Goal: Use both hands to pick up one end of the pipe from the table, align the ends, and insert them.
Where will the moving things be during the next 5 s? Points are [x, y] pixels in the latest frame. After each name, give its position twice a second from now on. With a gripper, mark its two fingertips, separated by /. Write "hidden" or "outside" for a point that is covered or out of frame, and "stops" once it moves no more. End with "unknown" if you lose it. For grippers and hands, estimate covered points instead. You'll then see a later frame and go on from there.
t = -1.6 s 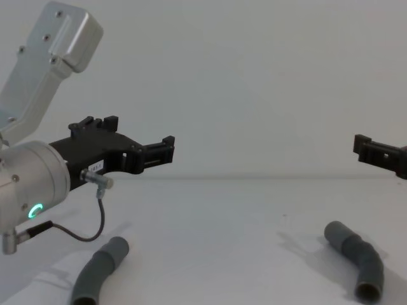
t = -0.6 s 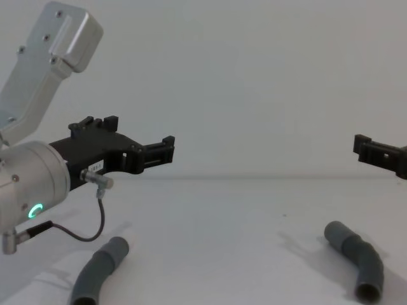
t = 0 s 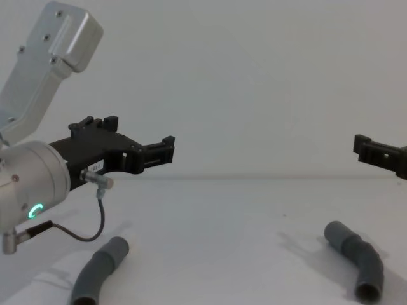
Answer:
left gripper: [112, 123]/[169, 146] [112, 123]/[169, 146] [112, 123]/[169, 146] [112, 123]/[169, 146] [112, 123]/[169, 146] [112, 123]/[169, 146] [110, 130]/[169, 152] [94, 149]/[158, 169] [69, 173]/[140, 190] [49, 197]/[125, 208] [36, 225]/[115, 230]
right gripper: [361, 144]/[406, 126] [361, 144]/[406, 126] [361, 144]/[406, 126] [361, 144]/[406, 126] [361, 144]/[406, 126] [361, 144]/[406, 126] [361, 150]/[406, 132] [355, 172]/[404, 152] [345, 198]/[400, 176] [341, 209]/[396, 185] [340, 212]/[395, 187]

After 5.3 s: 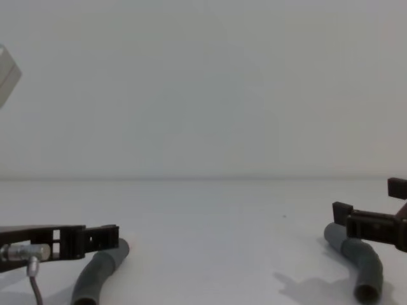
left gripper: [32, 232]/[112, 236] [39, 245]/[119, 247] [41, 249]/[118, 252] [55, 244]/[131, 247] [61, 242]/[136, 246] [67, 245]/[139, 250] [70, 250]/[141, 255] [72, 248]/[142, 253] [74, 250]/[144, 254] [81, 251]/[135, 255] [85, 251]/[133, 255]

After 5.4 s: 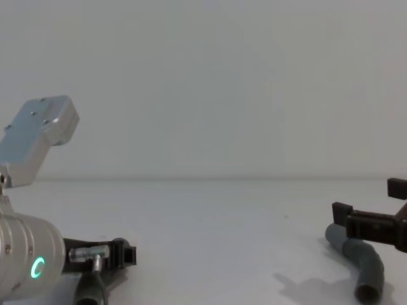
left gripper: [88, 252]/[132, 255] [92, 253]/[127, 256] [97, 254]/[123, 256] stops
right gripper: [340, 213]/[394, 188] [341, 207]/[395, 184] [342, 202]/[396, 180] [348, 199]/[403, 181] [351, 210]/[404, 194] [346, 219]/[399, 204] [340, 228]/[393, 213] [341, 241]/[394, 226] [341, 249]/[395, 234] [343, 257]/[396, 241] [342, 261]/[396, 245]

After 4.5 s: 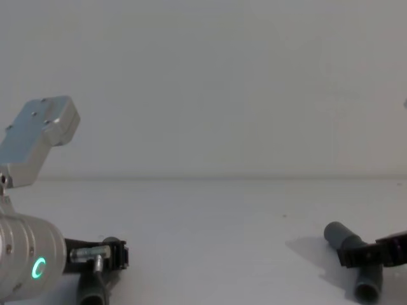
gray corrugated pipe with white connector: [102, 267] [102, 267] [102, 267] [102, 267] [102, 267] [102, 267] [102, 266] [102, 266] [113, 229] [117, 184] [124, 169]
gray corrugated pipe with socket: [360, 256] [361, 256] [364, 257] [370, 256] [371, 255] [371, 255] [371, 254] [369, 251] [363, 224] [359, 219] [365, 226]
left gripper: [97, 254]/[123, 256] [97, 254]/[123, 256] [97, 254]/[123, 256] [97, 254]/[123, 256] [97, 254]/[123, 256] [97, 254]/[123, 256] [97, 253]/[124, 256] [98, 252]/[125, 255] [109, 215]/[135, 217] [113, 172]/[137, 174] [126, 158]/[147, 161]
right gripper: [343, 257]/[396, 241] [342, 261]/[396, 245] [348, 261]/[389, 247] [359, 258]/[379, 250] [362, 257]/[378, 250] [362, 257]/[378, 250] [361, 255]/[378, 248] [360, 252]/[377, 245] [352, 224]/[371, 216] [350, 220]/[366, 209] [363, 230]/[375, 216]

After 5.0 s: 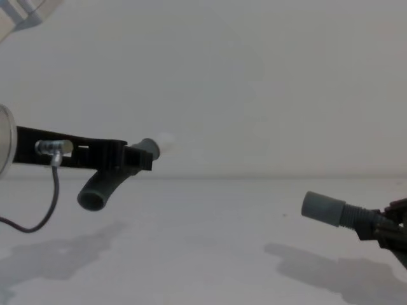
gray corrugated pipe with white connector: [124, 169] [138, 175] [152, 180] [167, 186] [171, 189] [175, 193] [179, 196] [170, 200] [162, 205] [168, 206] [172, 207]
gray corrugated pipe with socket: [365, 226] [366, 222] [368, 218] [369, 213] [361, 211] [354, 208] [347, 205] [342, 211] [338, 217] [335, 216] [334, 214]
left gripper: [126, 158]/[147, 161] [141, 163]/[162, 169] [156, 169]/[177, 178] [172, 175]/[192, 186] [176, 179]/[196, 190] [181, 183]/[201, 194] [185, 187]/[205, 198] [176, 191]/[195, 202] [167, 195]/[186, 207] [174, 198]/[192, 209] [178, 199]/[196, 211]
right gripper: [363, 230]/[375, 216] [367, 227]/[378, 211] [370, 224]/[380, 207] [374, 220]/[383, 202] [367, 219]/[375, 199] [360, 217]/[368, 196] [352, 215]/[360, 193] [345, 220]/[352, 199] [338, 225]/[345, 205] [332, 223]/[339, 203] [331, 220]/[338, 201]

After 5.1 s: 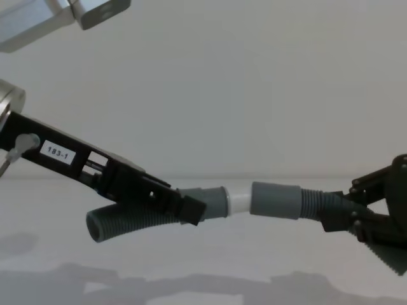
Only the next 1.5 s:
gray corrugated pipe with white connector: [172, 208] [174, 212] [176, 215] [177, 215]
gray corrugated pipe with socket: [334, 214] [337, 221] [340, 229] [342, 233]
left gripper: [179, 200]/[196, 211] [181, 203]/[198, 215] [183, 207]/[200, 219] [184, 207]/[202, 219]
right gripper: [331, 220]/[338, 200] [336, 229]/[341, 207] [343, 241]/[345, 217] [345, 245]/[347, 220]

